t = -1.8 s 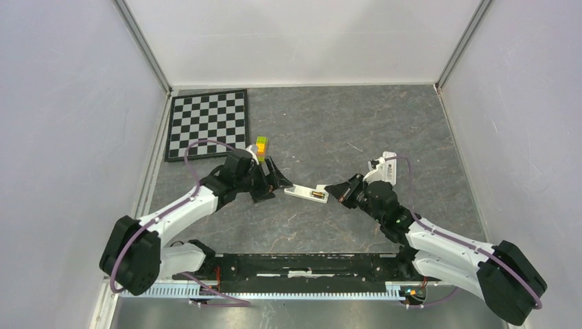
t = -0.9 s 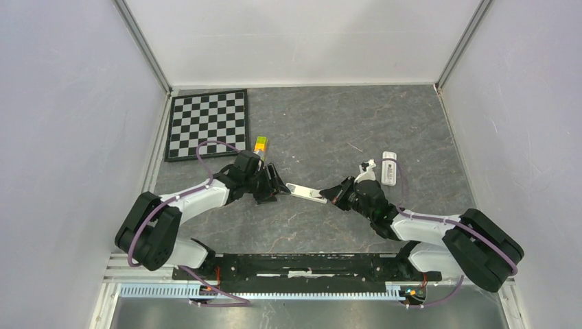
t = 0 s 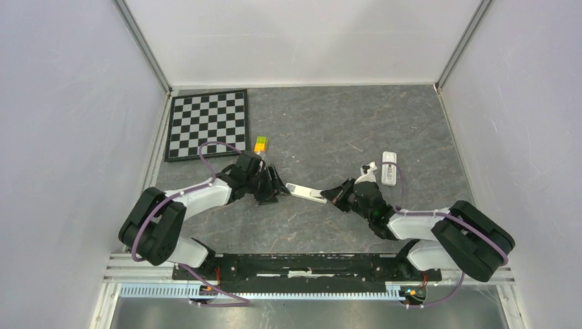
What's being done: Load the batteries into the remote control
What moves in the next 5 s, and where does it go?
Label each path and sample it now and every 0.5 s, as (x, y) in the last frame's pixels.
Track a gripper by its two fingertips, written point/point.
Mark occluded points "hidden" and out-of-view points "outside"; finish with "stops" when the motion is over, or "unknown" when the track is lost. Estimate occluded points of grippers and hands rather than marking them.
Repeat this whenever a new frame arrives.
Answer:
slim white remote control: (306, 193) (306, 193) (306, 193) (306, 193) (306, 193) (306, 193) (305, 194) (305, 195) (307, 206) stops
small white battery cover: (317, 194) (317, 194) (317, 195) (317, 196) (317, 196) (317, 196) (317, 197) (316, 198) (318, 213) (318, 218) (318, 218)
robot's left gripper: (278, 199)/(290, 194) (278, 199)/(290, 194) (278, 199)/(290, 194) (274, 197)/(289, 191) (277, 187)/(291, 182) (281, 188)/(293, 184) (286, 190)/(294, 188) (286, 190)/(293, 188) (290, 194)/(298, 192) (282, 196)/(297, 192) (279, 197)/(293, 194)
robot's right gripper: (322, 192)/(322, 192) (322, 194)/(322, 194) (320, 193)/(326, 197) (326, 197)/(332, 201) (322, 195)/(330, 198) (326, 196)/(328, 197) (325, 195)/(327, 196) (324, 189)/(326, 189) (317, 203)/(324, 204) (320, 206)/(332, 207) (322, 215)/(333, 216)

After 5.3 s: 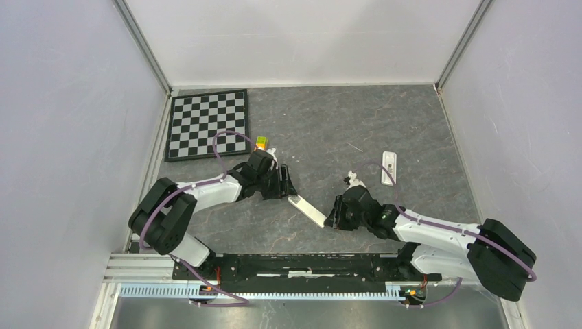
slim white remote control: (308, 210) (304, 214) (302, 215) (301, 216) (301, 216) (301, 216) (301, 216) (301, 216) (301, 216) (331, 194) (358, 173)
robot's left gripper: (283, 196)/(296, 194) (288, 199)/(296, 198) (280, 198)/(295, 196) (273, 206)/(283, 205) (274, 213)/(286, 211) (280, 216)/(287, 215) (280, 216)/(287, 214) (264, 196)/(284, 192) (242, 190)/(265, 183) stops
robot's right gripper: (325, 222)/(330, 223) (324, 221)/(324, 221) (324, 220)/(324, 220) (324, 219)/(324, 219) (324, 219)/(324, 219) (323, 219)/(323, 219) (323, 218)/(323, 218) (309, 210)/(328, 198) (303, 222)/(311, 206) (316, 200)/(322, 194) (357, 176)/(366, 176)

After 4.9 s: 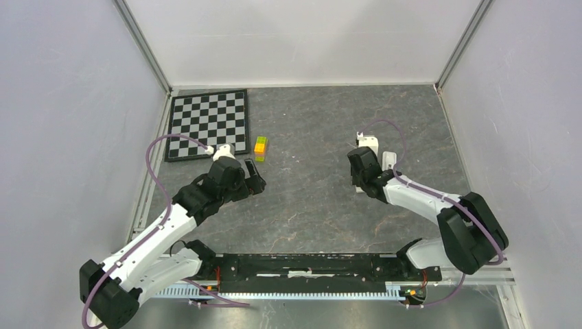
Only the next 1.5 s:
robot's left gripper: (241, 190)/(263, 182) (240, 184)/(263, 178) (211, 175)/(236, 170) (158, 196)/(181, 191)
robot's right gripper: (356, 175)/(365, 175) (351, 175)/(372, 175) (378, 160)/(406, 163) (479, 176)/(511, 189)

